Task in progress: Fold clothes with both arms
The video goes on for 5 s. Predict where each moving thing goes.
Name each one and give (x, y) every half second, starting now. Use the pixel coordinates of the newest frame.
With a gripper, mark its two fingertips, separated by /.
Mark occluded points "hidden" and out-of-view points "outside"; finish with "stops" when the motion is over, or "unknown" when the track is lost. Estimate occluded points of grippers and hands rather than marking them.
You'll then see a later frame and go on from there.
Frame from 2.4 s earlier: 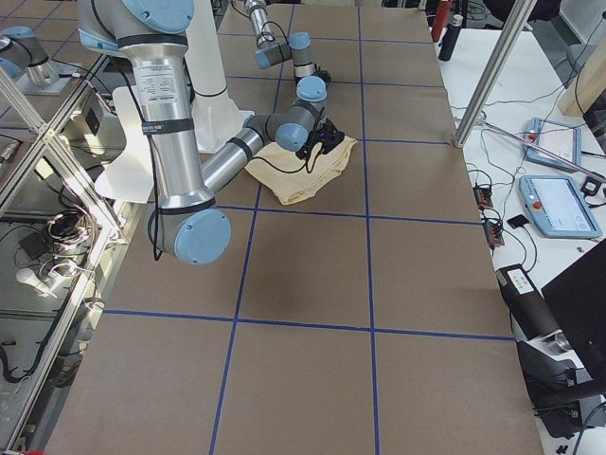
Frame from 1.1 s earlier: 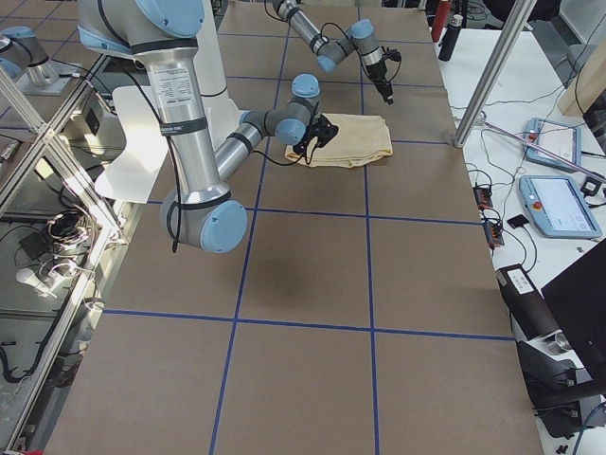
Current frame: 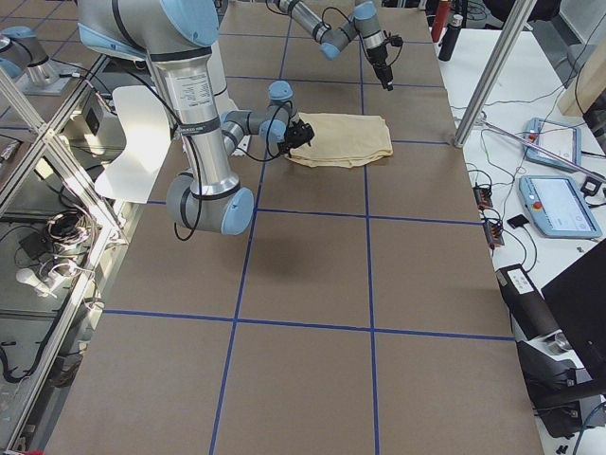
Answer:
pale yellow garment: (340, 140) (341, 140) (341, 140) (342, 139) (341, 139) (340, 139) (340, 139) (340, 139) (340, 139) (336, 138) (327, 135)
robot's left gripper: (387, 89)/(391, 91) (387, 88)/(391, 90) (387, 89)/(391, 91) (386, 89)/(391, 91) (367, 87)/(371, 88) (320, 98)/(326, 99) (301, 109)/(307, 110) (294, 113)/(299, 114) (289, 115)/(293, 117) (290, 115)/(290, 115) (284, 97)/(284, 97)
robot's right gripper: (309, 146)/(291, 157) (309, 151)/(292, 160) (306, 155)/(296, 161) (301, 153)/(300, 154) (300, 152)/(300, 153) (298, 153)/(298, 153) (298, 152)/(298, 153) (298, 152)/(298, 153) (298, 152)/(298, 152) (298, 152)/(297, 152) (290, 144)/(290, 145)

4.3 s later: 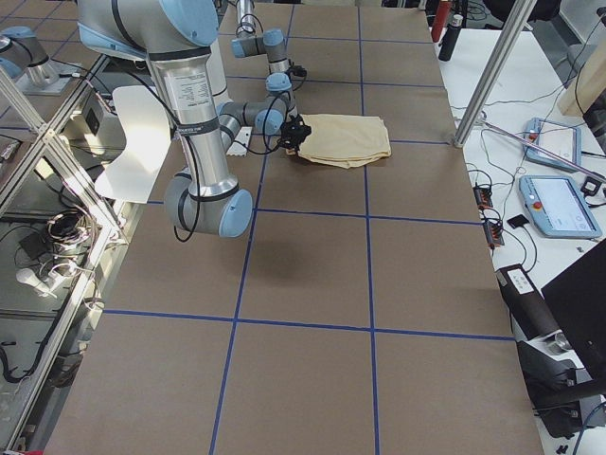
pale yellow garment: (340, 139) (330, 137) (324, 136) (325, 139) (331, 141) (336, 143) stops
robot's left gripper: (290, 116)/(291, 116) (287, 105)/(287, 105) (280, 87)/(280, 87) (312, 85)/(312, 85) (346, 97)/(346, 97) (358, 106)/(358, 106) (367, 95)/(374, 97) (368, 87)/(373, 90) (373, 56)/(371, 61) (374, 15)/(367, 24) outside
robot's right gripper: (298, 152)/(298, 153) (296, 149)/(296, 149) (280, 136)/(279, 136) (307, 136)/(307, 136) (339, 144)/(339, 144) (356, 155)/(355, 155) (388, 152)/(377, 159) (402, 162)/(387, 177) (409, 190)/(399, 210) (403, 235)/(400, 263) (373, 285)/(375, 318)

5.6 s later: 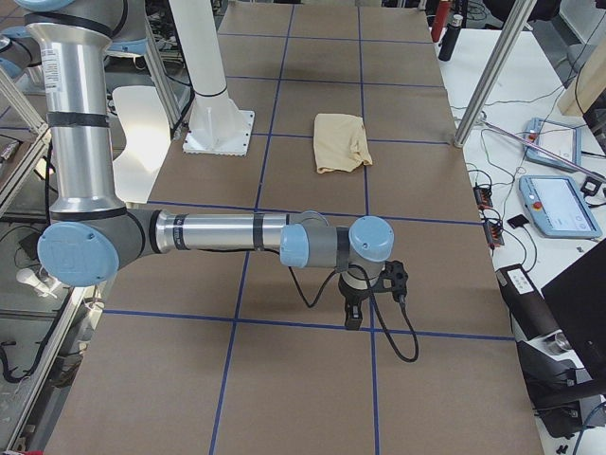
robot's right gripper: (347, 290)/(348, 323) (334, 290)/(334, 323) (334, 287)/(335, 320) (335, 281)/(336, 314) (337, 274)/(338, 307) (335, 274)/(336, 307) (333, 275)/(335, 308) (332, 278)/(333, 310) (335, 277)/(336, 310) (333, 276)/(334, 309) (328, 275)/(328, 308)

